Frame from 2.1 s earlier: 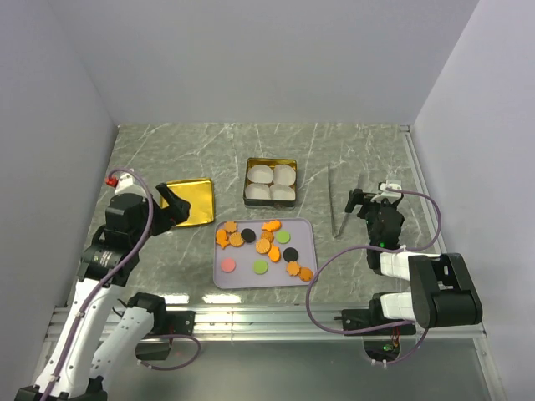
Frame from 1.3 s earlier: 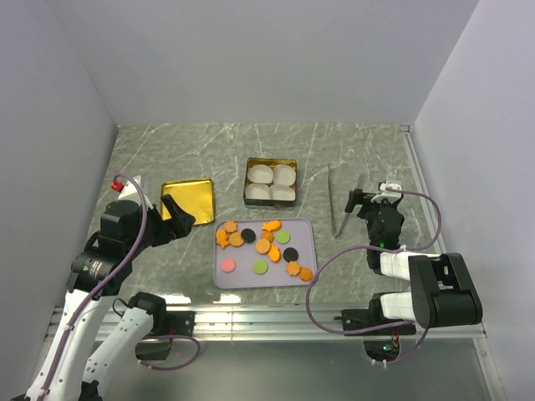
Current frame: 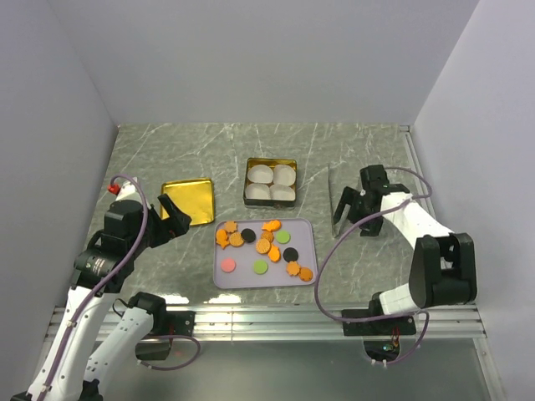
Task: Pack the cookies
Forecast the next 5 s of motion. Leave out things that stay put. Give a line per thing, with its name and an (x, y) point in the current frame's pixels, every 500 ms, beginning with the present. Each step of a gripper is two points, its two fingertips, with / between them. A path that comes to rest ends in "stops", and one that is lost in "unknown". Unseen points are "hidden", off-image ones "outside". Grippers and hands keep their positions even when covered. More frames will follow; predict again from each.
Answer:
metal tongs: (342, 199) (342, 199) (342, 200) (342, 201) (347, 189) (344, 174) (315, 173) (277, 202) (262, 238) (259, 241) (257, 241)
robot's right gripper: (335, 223)/(359, 234) (322, 220)/(347, 226) (328, 217)/(347, 221) (332, 220)/(344, 223) (342, 202)/(350, 204) (341, 191)/(349, 193) (311, 180)/(321, 180) (273, 226)/(284, 223) (266, 250)/(279, 245) (262, 252)/(275, 247) (259, 254)/(270, 250)

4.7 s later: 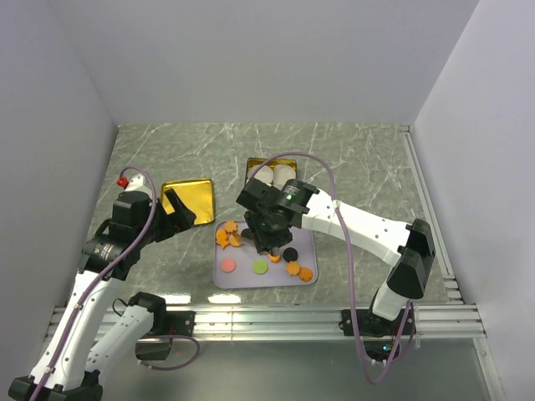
metal tongs: (258, 241) (256, 241) (246, 220) (264, 177) (268, 169) (267, 173) (266, 172) (271, 196) (271, 233) (262, 251) (259, 254)
black round cookie: (248, 236) (244, 234) (232, 212) (255, 170) (263, 165) (263, 172) stops
robot's left gripper: (167, 226)/(194, 215) (167, 226)/(194, 215) (166, 226)/(193, 215) (170, 228)/(197, 217) (175, 229)/(203, 220) (183, 232)/(212, 227) (182, 233)/(211, 226) (179, 233)/(208, 225) (177, 233)/(206, 224) (175, 235)/(204, 225) (174, 235)/(203, 226)
robot's right gripper: (261, 252)/(274, 247) (258, 254)/(269, 250) (248, 230)/(258, 227) (271, 177)/(280, 176) (269, 177)/(278, 176) (265, 182)/(280, 182) (265, 171)/(280, 171) (277, 213)/(291, 212) (275, 246)/(289, 242) (269, 265)/(283, 258) (267, 271)/(280, 263)

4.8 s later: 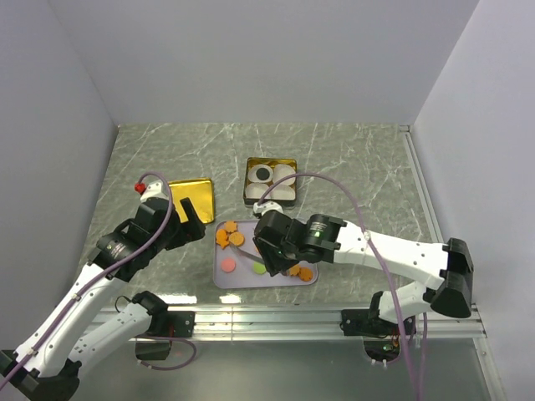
metal tongs: (261, 254) (257, 254) (255, 255) (258, 252) (267, 231) (275, 180) (291, 176) stops
orange round cookie: (237, 239) (237, 239) (237, 239) (238, 237) (247, 215) (263, 166) (284, 170) stops
robot's right gripper: (268, 268)/(281, 261) (265, 271)/(278, 262) (264, 270)/(273, 264) (268, 269)/(276, 264) (272, 245)/(281, 241) (280, 189)/(289, 188) (294, 186)/(302, 186) (296, 181)/(304, 180) (295, 183)/(303, 182) (294, 184)/(305, 183) (297, 174)/(310, 174)

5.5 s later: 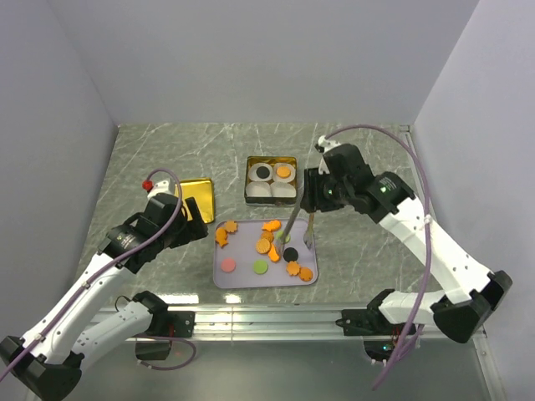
metal tongs: (301, 221) (310, 234) (343, 223) (343, 219) (339, 224) (322, 230) (289, 212) (264, 187) (258, 173) (262, 161) (261, 155)
robot's left gripper: (177, 236)/(205, 227) (175, 235)/(203, 226) (175, 235)/(203, 225) (174, 235)/(202, 225) (173, 234)/(201, 224) (173, 235)/(201, 225) (207, 224)/(231, 220) (238, 205)/(251, 206) (230, 199)/(236, 198) (234, 190)/(238, 181) (235, 174)/(235, 173)
robot's right gripper: (302, 204)/(316, 202) (300, 218)/(314, 216) (301, 212)/(318, 212) (311, 204)/(329, 203) (316, 211)/(321, 211) (306, 213)/(306, 213) (271, 184)/(271, 184) (247, 160)/(247, 160) (257, 141)/(257, 141) (267, 126)/(267, 126) (272, 124)/(272, 124)

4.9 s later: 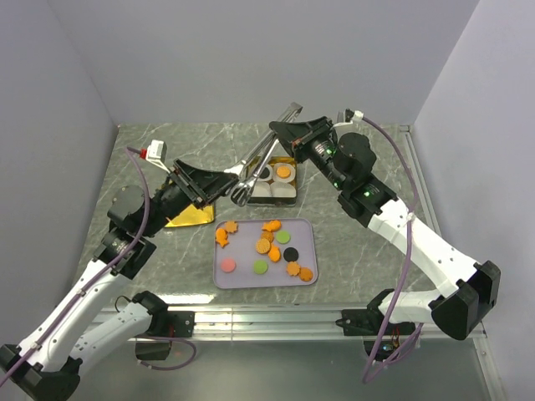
metal tongs: (263, 155) (253, 155) (247, 164) (248, 195) (247, 214) (243, 219) (242, 220) (245, 215) (249, 215) (253, 216) (261, 218)
robot's left gripper: (235, 177)/(236, 174) (235, 170)/(235, 170) (233, 183)/(233, 183) (221, 224)/(221, 224) (213, 239)/(213, 239) (208, 243)/(208, 243) (210, 245)/(210, 245) (212, 239)/(212, 239) (213, 234)/(213, 234) (218, 227)/(218, 227) (225, 224)/(225, 224)
robot's right gripper: (271, 124)/(271, 124) (273, 123)/(275, 136) (292, 138)/(312, 138) (267, 177)/(280, 166) (264, 199)/(268, 189) (241, 223)/(250, 212) (244, 217)/(249, 204) (239, 209)/(252, 197) (245, 220)/(248, 210) (254, 226)/(252, 215) (253, 235)/(253, 224)

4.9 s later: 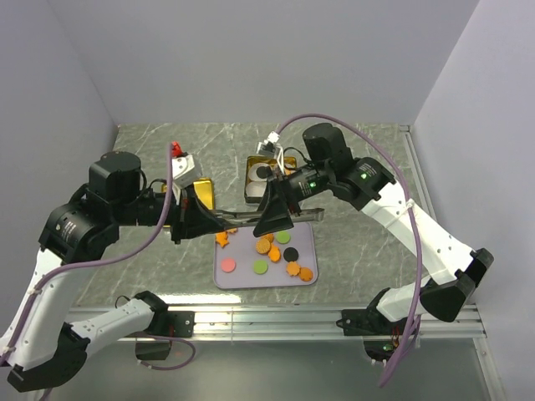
metal tongs: (261, 218) (262, 219) (261, 217) (275, 230) (290, 242) (295, 247) (293, 252) (288, 258) stops
robot's left gripper: (224, 224)/(224, 224) (225, 222)/(225, 222) (216, 205)/(231, 230) (154, 189)/(189, 187) (167, 226)/(198, 219) (170, 220)/(200, 213) (157, 213)/(190, 206) stops
robot's right gripper: (253, 234)/(253, 222) (253, 237)/(253, 236) (247, 225)/(247, 225) (257, 230)/(258, 230) (279, 251)/(281, 251) (288, 253)/(294, 251) (282, 259)/(292, 255) (278, 265)/(289, 260) (275, 256)/(292, 251) (271, 257)/(297, 251) (273, 269)/(299, 261)

